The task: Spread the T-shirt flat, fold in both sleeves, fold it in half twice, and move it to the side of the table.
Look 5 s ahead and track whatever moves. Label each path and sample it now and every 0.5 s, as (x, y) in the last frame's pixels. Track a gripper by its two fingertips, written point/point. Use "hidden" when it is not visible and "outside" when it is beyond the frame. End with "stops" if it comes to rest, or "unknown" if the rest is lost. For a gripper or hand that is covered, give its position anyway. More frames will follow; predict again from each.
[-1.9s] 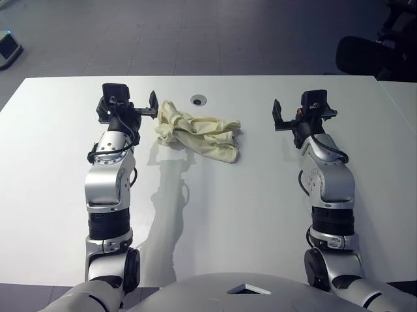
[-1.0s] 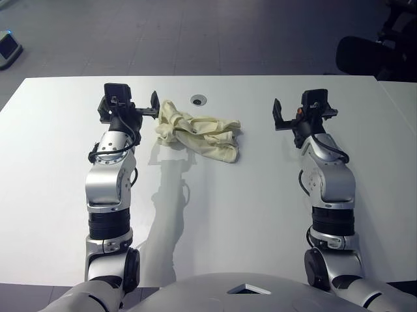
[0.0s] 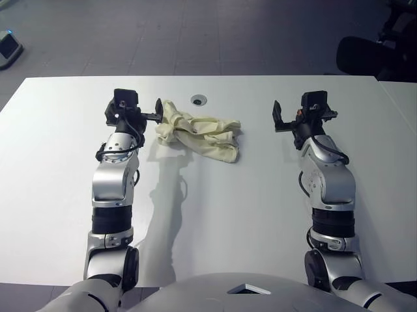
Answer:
pale yellow T-shirt: (199, 133) (214, 147) (224, 167) (227, 177) (227, 177) (227, 177) (227, 177) (227, 177) (227, 176) stops
left gripper: (115, 99)/(159, 98) (168, 120)/(193, 143) (191, 141)/(213, 171) (175, 134)/(206, 159) (161, 116)/(199, 140) (163, 113)/(201, 136) (164, 113)/(202, 137) (162, 112)/(200, 136) (159, 110)/(198, 136) (170, 117)/(200, 145) (189, 128)/(206, 161)
right gripper: (276, 100)/(324, 99) (276, 101)/(324, 100) (281, 110)/(329, 103) (265, 140)/(299, 117) (252, 176)/(269, 142) (252, 179)/(265, 145) (253, 178)/(261, 151) (254, 170)/(259, 153) (255, 161)/(256, 154) (257, 154)/(257, 150) (260, 148)/(261, 144)

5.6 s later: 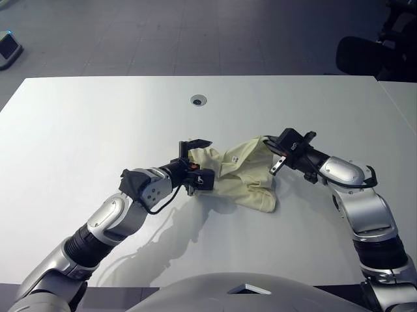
pale yellow T-shirt: (233, 174) (233, 174) (233, 174) (231, 159) (222, 96) (222, 56) (228, 33) (226, 36) (231, 13) (234, 70) (237, 127)
left gripper: (212, 142)/(212, 181) (213, 150)/(213, 174) (213, 158)/(213, 168) (208, 136)/(209, 139) (187, 50)/(189, 53) outside outside outside outside outside outside
right gripper: (263, 140)/(265, 136) (263, 140)/(265, 136) (263, 139)/(265, 135) (265, 125)/(266, 122) (273, 57)/(274, 53) outside outside outside outside outside outside

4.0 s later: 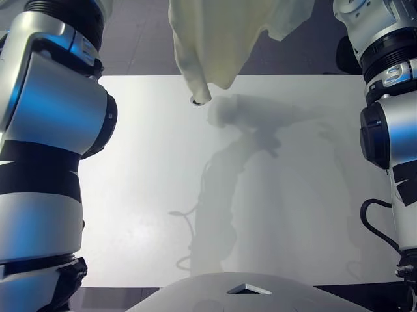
pale yellow T-shirt: (231, 13) (234, 70) (237, 127) (239, 177) (237, 198) (237, 198) (237, 198) (237, 198) (233, 198) (225, 194) (225, 194)
left gripper: outside outside outside (196, 209)/(194, 215) (197, 226)/(192, 242) (190, 99)/(213, 127) (186, 109)/(203, 137) (180, 99)/(203, 123) (194, 109)/(210, 137) (185, 103)/(195, 133) (187, 103)/(197, 133)
right gripper: outside outside outside (282, 221)/(282, 210) (283, 241)/(274, 226) (264, 136)/(278, 111) (285, 113)/(316, 86) (285, 109)/(317, 83) (292, 103)/(323, 79) (256, 105)/(282, 80) (259, 111)/(284, 87)

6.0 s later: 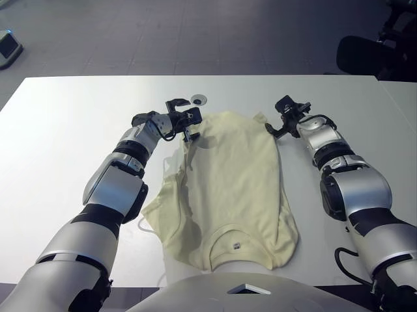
pale yellow T-shirt: (225, 194) (217, 187) (209, 179) (209, 179) (209, 179) (209, 179) (209, 179) (205, 177) (199, 174) stops
left gripper: (190, 103)/(200, 134) (161, 79)/(179, 111) (131, 56)/(158, 87) (117, 116)/(145, 128) (116, 182)/(139, 190) (129, 211)/(145, 217) (139, 209)/(146, 212) (134, 201)/(136, 203) (119, 189)/(121, 191) (121, 172)/(123, 174) (143, 176)/(144, 178)
right gripper: (266, 123)/(287, 102) (275, 92)/(308, 74) (285, 60)/(328, 47) (289, 132)/(322, 130) (296, 168)/(326, 174) (297, 167)/(328, 176) (294, 163)/(326, 170) (289, 167)/(320, 173) (282, 176)/(312, 181) (276, 185)/(305, 190) (273, 182)/(302, 188)

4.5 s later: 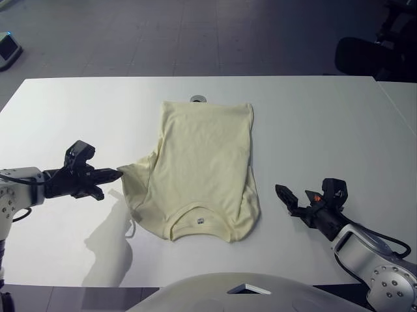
pale yellow T-shirt: (198, 174) (200, 173) (203, 172) (204, 172) (204, 172) (204, 172) (205, 172) (210, 172) stops
left gripper: (121, 172)/(123, 174) (143, 176)/(144, 178) (166, 180)/(168, 184) (178, 172)/(185, 179) (174, 155)/(190, 167) (169, 155)/(194, 172) (166, 169)/(190, 188) (164, 183)/(188, 200) (165, 183)/(189, 200) (167, 181)/(190, 198) (169, 180)/(192, 198)
right gripper: (276, 185)/(305, 190) (273, 182)/(302, 188) (270, 181)/(299, 186) (263, 181)/(289, 184) (253, 184)/(271, 184) (250, 188)/(255, 187) (257, 189)/(259, 188) (276, 187)/(278, 185) (273, 192)/(278, 190) (265, 172)/(281, 169) (261, 171)/(274, 168)

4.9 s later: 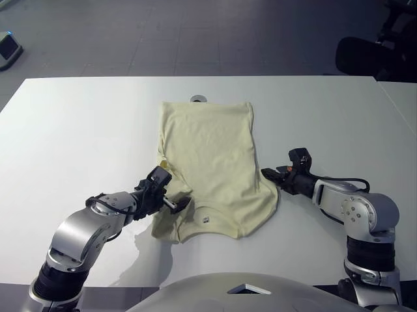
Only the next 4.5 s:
left gripper: (168, 180)/(192, 198) (171, 181)/(194, 198) (172, 182)/(195, 198) (172, 182)/(196, 198) (172, 182)/(196, 198) (173, 181)/(196, 198) (174, 180)/(198, 198) (145, 140)/(174, 165) (139, 178)/(147, 214) (164, 205)/(160, 236)
right gripper: (261, 170)/(276, 168) (263, 173)/(266, 171) (280, 176)/(282, 174) (272, 176)/(274, 174) (247, 173)/(250, 171) (225, 174)/(228, 172) (213, 174)/(222, 169) (265, 173)/(283, 154) (286, 222)/(288, 186) (269, 230)/(267, 196)

